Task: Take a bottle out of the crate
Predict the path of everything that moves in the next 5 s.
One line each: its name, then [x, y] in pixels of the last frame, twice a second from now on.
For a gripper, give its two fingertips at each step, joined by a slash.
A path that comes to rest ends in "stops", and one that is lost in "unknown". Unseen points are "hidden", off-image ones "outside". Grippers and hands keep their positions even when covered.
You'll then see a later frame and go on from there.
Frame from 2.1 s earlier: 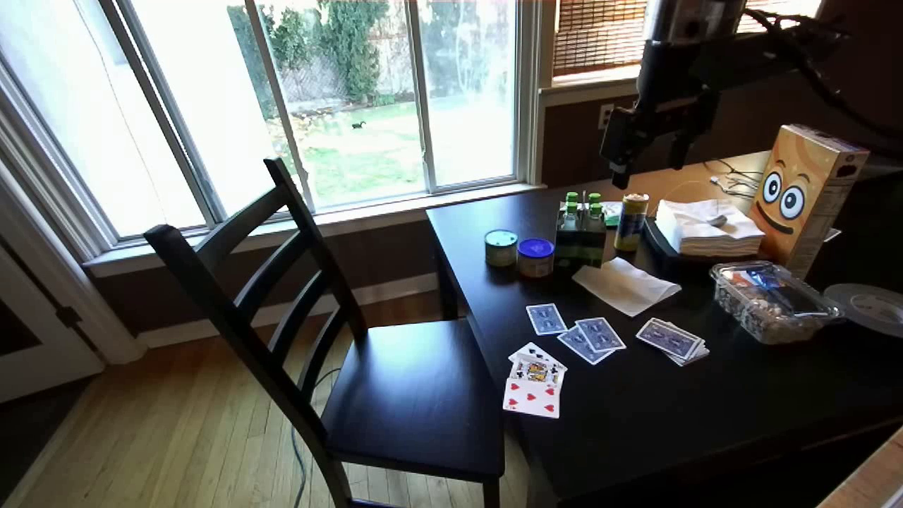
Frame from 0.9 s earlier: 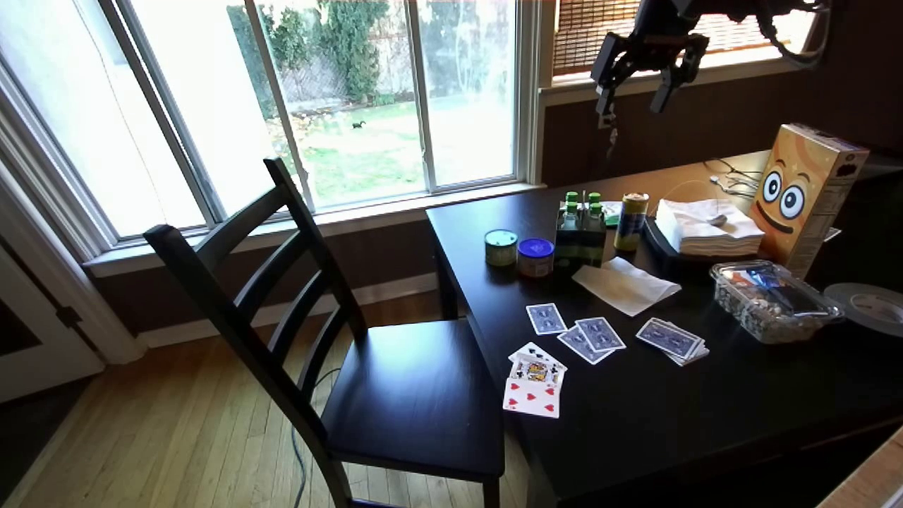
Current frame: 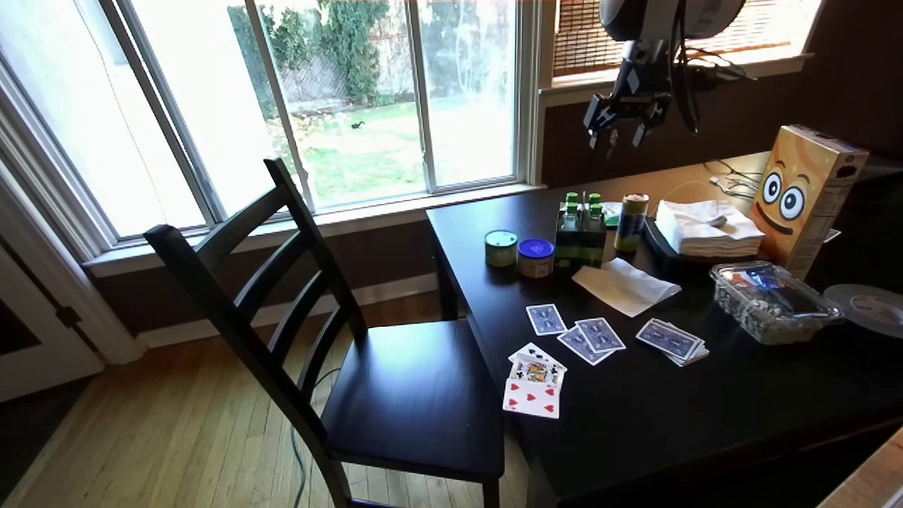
pale green bottle with green cap: [591, 227] [591, 227] [591, 227] [591, 227] [591, 227] [591, 227] [591, 227] [591, 227] [591, 227] [582, 218] [568, 192]
gripper: [635, 145]/[596, 148] [627, 164]/[591, 169] [628, 169]/[594, 175] [625, 177]/[599, 189] [611, 183]/[594, 196] [609, 192]/[603, 198] [608, 194]/[602, 201] [604, 197]/[598, 205] [597, 202]/[595, 206] [593, 197]/[591, 201] [580, 164]/[576, 169]

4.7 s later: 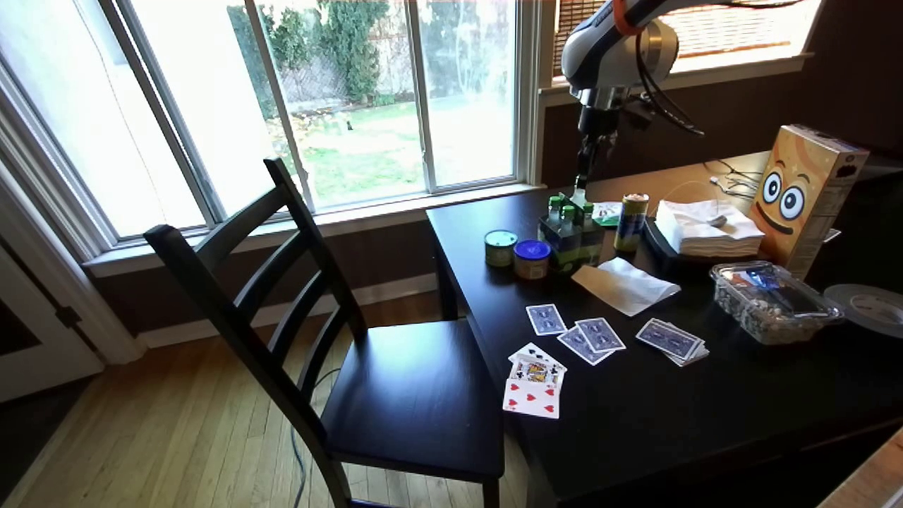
pale green bottle with green cap: [576, 210] [562, 183] [550, 180] [542, 201] [544, 237] [539, 269] [534, 294] [528, 299] [523, 294] [524, 282] [534, 277]
gripper: [586, 184]/[583, 188] [578, 150]/[573, 155] [568, 141]/[562, 147] [562, 165]/[556, 171] [563, 200]/[558, 205] [554, 234]/[549, 239] [542, 259]/[539, 266] [533, 263]/[529, 270] [529, 261]/[525, 268] [529, 245]/[524, 252] [545, 239]/[539, 246]

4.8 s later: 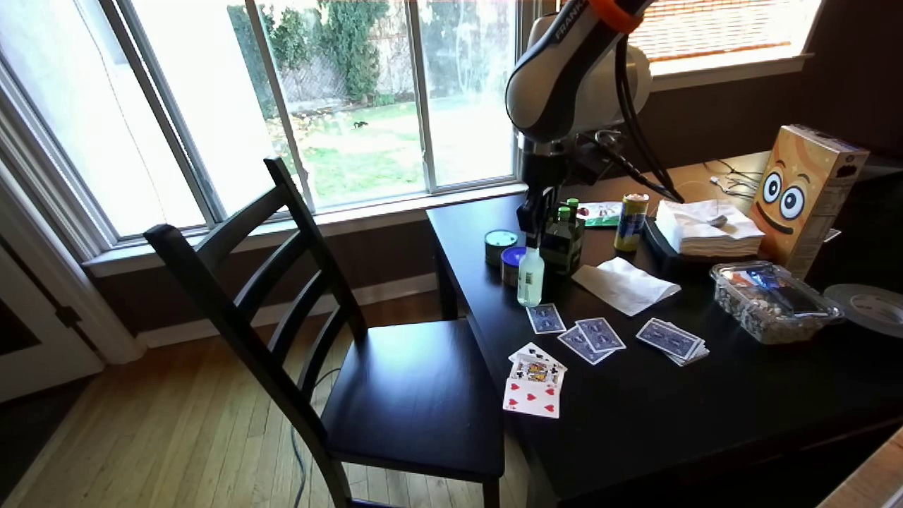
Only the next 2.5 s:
pale green bottle with green cap: [531, 275] [540, 280] [547, 286] stops
gripper: [538, 239]/[533, 246] [551, 242]/[545, 249] [554, 252]/[548, 258] [555, 249]/[544, 260] [552, 219]/[524, 231] [625, 142]/[588, 140]

